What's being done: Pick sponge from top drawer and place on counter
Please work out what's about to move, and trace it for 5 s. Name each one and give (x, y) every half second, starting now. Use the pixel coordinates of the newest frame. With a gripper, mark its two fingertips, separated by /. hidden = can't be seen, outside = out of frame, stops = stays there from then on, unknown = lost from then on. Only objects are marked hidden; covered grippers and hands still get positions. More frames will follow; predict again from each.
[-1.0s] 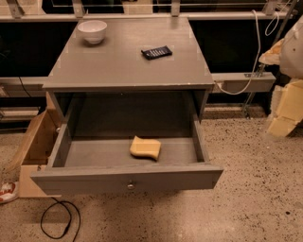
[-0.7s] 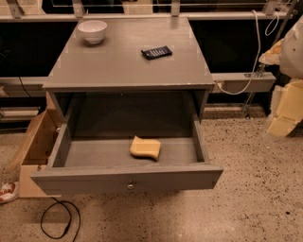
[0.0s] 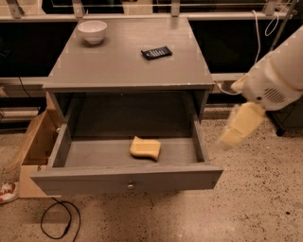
yellow sponge: (145, 148) (145, 148) (145, 148) (145, 148) (145, 148) (145, 148) (145, 148) (145, 148) (145, 148) (146, 147) (149, 138)
robot gripper: (220, 147)/(225, 131) (175, 137)/(179, 126) (163, 132)/(164, 123) (154, 147)/(156, 137) (146, 156)/(149, 144) (141, 159)/(145, 145) (137, 160)/(142, 145) (136, 162)/(140, 147) (139, 163)/(143, 148) (143, 158)/(147, 144) (148, 148)/(151, 134)

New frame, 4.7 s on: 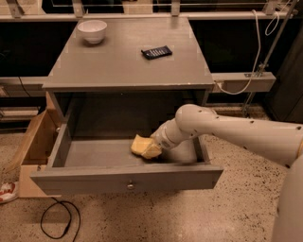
yellow sponge: (146, 147) (151, 134) (157, 122) (161, 109) (164, 94) (167, 78) (169, 61) (170, 51) (169, 58) (168, 63) (167, 64)
robot gripper: (144, 156)/(148, 143) (149, 144)/(153, 129) (155, 132)/(157, 116) (160, 119)/(162, 102) (162, 104)/(165, 86) (165, 88)/(168, 70) (168, 70)/(171, 55) (169, 59)/(173, 47) (167, 64)/(171, 52) (165, 68)/(169, 56) (162, 69)/(167, 57)

